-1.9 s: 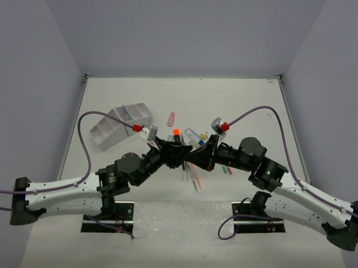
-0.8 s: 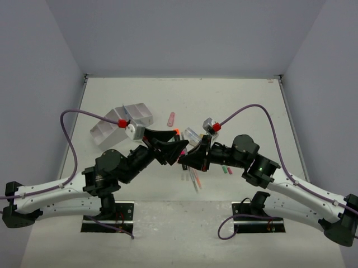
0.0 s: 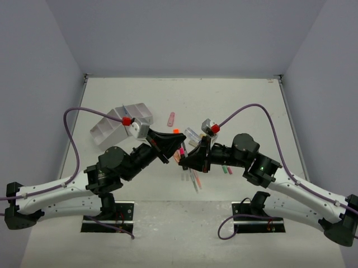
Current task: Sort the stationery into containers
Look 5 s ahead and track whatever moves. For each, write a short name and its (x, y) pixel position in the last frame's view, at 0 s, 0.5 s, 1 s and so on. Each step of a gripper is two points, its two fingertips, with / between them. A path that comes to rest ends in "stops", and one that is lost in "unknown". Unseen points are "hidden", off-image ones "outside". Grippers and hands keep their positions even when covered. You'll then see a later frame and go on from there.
black pen: (186, 154) (187, 147) (188, 140) (185, 143) (167, 121) hidden hidden hidden (125, 114) stops
robot's left gripper: (184, 134)/(185, 134) (185, 131)/(186, 131) (187, 132)/(187, 132) (185, 136)/(192, 141) (183, 128)/(184, 129) (122, 93)/(123, 93) (116, 99)/(118, 98) (109, 100)/(122, 93) (120, 114)/(136, 110) (125, 126)/(141, 124) (134, 131)/(152, 131)
robot's right gripper: (179, 162)/(179, 161) (179, 154)/(179, 154) (182, 141)/(182, 141) (181, 153)/(181, 152) (181, 161)/(187, 140) (196, 143)/(213, 133) (195, 144)/(212, 134) (193, 147)/(205, 142) (197, 173)/(201, 171) (196, 178)/(200, 177) (199, 175)/(200, 175)

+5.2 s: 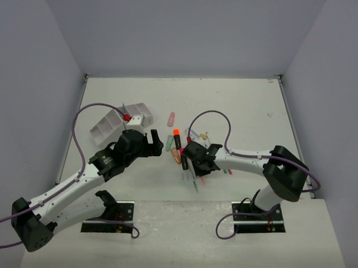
thin orange pen: (199, 172) (212, 159) (218, 158) (211, 161) (201, 164) (193, 164) (189, 158) (189, 156) (189, 155) (190, 152) (189, 146)
clear pen cap: (182, 176) hidden hidden hidden hidden hidden (181, 125) (185, 129) (187, 131) (188, 132) (187, 129)
robot's left gripper: (144, 144)/(162, 144) (169, 168)/(181, 170) (179, 169)/(185, 170) (180, 171)/(183, 171) (178, 172)/(178, 172) (171, 123)/(171, 123) (179, 121)/(179, 121) (184, 125)/(184, 125) (185, 127)/(185, 127) (188, 129)/(188, 129) (187, 133)/(190, 134)
robot's right gripper: (200, 174)/(200, 174) (213, 158)/(213, 158) (218, 162)/(218, 162) (218, 162)/(219, 162) (215, 163)/(215, 163) (191, 169)/(191, 169) (189, 163)/(189, 163) (189, 161)/(189, 161) (190, 160)/(190, 160) (191, 157)/(191, 157) (188, 150)/(188, 150)

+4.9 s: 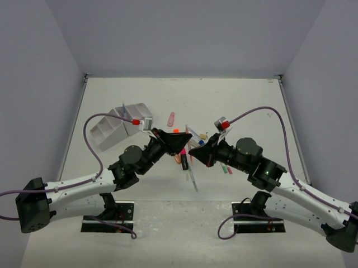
thin orange pen: (189, 146) (187, 145) (187, 150) (187, 152) (190, 147) (191, 145) (196, 143) (189, 142) (143, 98) hidden hidden
robot's left gripper: (186, 132)/(190, 133) (192, 137)/(192, 137) (188, 130)/(196, 137) (190, 128)/(192, 129) (193, 129)/(193, 129) (193, 127)/(193, 127) (199, 128)/(200, 128) (191, 129)/(192, 129) (139, 89)/(139, 89) (112, 89)/(112, 89) (109, 105)/(122, 99)
robot's right gripper: (190, 151)/(190, 151) (182, 155)/(186, 151) (179, 156)/(180, 156) (180, 157)/(181, 156) (185, 152)/(185, 151) (188, 150)/(188, 150) (192, 150)/(193, 150) (190, 144)/(197, 132) (200, 142)/(215, 129) (199, 142)/(214, 130) (195, 143)/(210, 133)

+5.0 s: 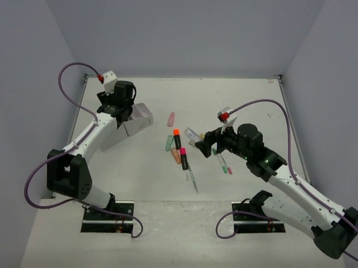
thin green pen: (192, 178) (192, 178) (192, 178) (194, 177) (196, 176) (221, 157) (227, 159) (227, 159) (224, 159) (210, 160) (184, 161)
clear pen cap: (187, 177) (187, 177) (187, 177) (187, 177) (187, 177) hidden hidden hidden hidden hidden (171, 133)
robot's left gripper: (109, 105)/(122, 99) (116, 104)/(135, 97) (122, 124)/(142, 120) (123, 126)/(144, 123) (128, 132)/(148, 128) (168, 163)/(188, 164) (186, 170)/(194, 170) (186, 174)/(191, 174) (188, 174)/(189, 174) (184, 144)/(184, 144) (169, 131)/(169, 131)
robot's right gripper: (195, 143)/(210, 133) (190, 163)/(199, 160) (192, 174)/(196, 172) (192, 176)/(196, 175) (197, 175)/(198, 175) (221, 155)/(222, 155) (226, 158)/(227, 158) (226, 158)/(227, 158) (226, 158)/(227, 158) (208, 162)/(208, 162) (182, 163)/(182, 163)

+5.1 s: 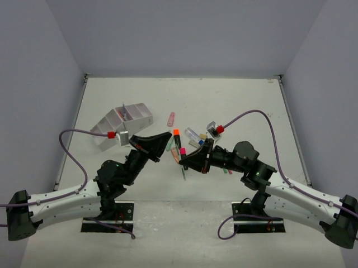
thin green pen: (180, 161) (179, 160) (178, 159) (178, 159) (178, 156) (175, 152) (172, 148) (169, 146) (170, 146) (173, 145) (175, 143)
robot's left gripper: (169, 132)/(169, 132) (170, 131)/(170, 131) (171, 133)/(171, 133) (171, 133)/(171, 133) (172, 134)/(172, 134) (174, 134)/(174, 134) (174, 136)/(174, 136) (172, 137)/(173, 137) (169, 119)/(178, 123) (172, 125)/(175, 126) (177, 125)/(177, 126)
robot's right gripper: (180, 161)/(180, 161) (176, 161)/(176, 161) (177, 158)/(177, 158) (177, 158)/(178, 157) (177, 156)/(177, 155) (174, 152)/(174, 152) (171, 147)/(171, 147) (163, 155)/(163, 155) (166, 156)/(166, 156) (168, 154)/(168, 153) (171, 149)/(171, 149)

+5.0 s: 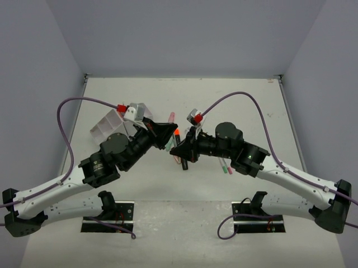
thin green pen: (175, 143) (178, 144) hidden hidden hidden hidden hidden hidden (124, 114) stops
black highlighter with pink cap: (183, 159) (183, 159) (183, 159) (183, 159) (183, 159) (183, 159) (183, 159) (183, 159) (185, 159) (188, 158) (181, 150)
robot's left gripper: (177, 125)/(177, 126) (178, 126)/(179, 126) (174, 128)/(174, 128) (169, 128)/(169, 128) (118, 96)/(118, 96) (111, 96)/(112, 95) (106, 106)/(121, 96) (111, 111)/(130, 102) (110, 126)/(130, 121) (136, 130)/(153, 129) (172, 134)/(181, 136)
robot's right gripper: (171, 149)/(171, 149) (174, 149)/(175, 148) (174, 148)/(174, 148) (172, 149)/(180, 131) (187, 143)/(201, 129) (187, 143)/(201, 131) (182, 142)/(199, 135) (183, 157)/(191, 155) (182, 162)/(189, 160) (187, 160)/(192, 158) (181, 152)/(185, 149)

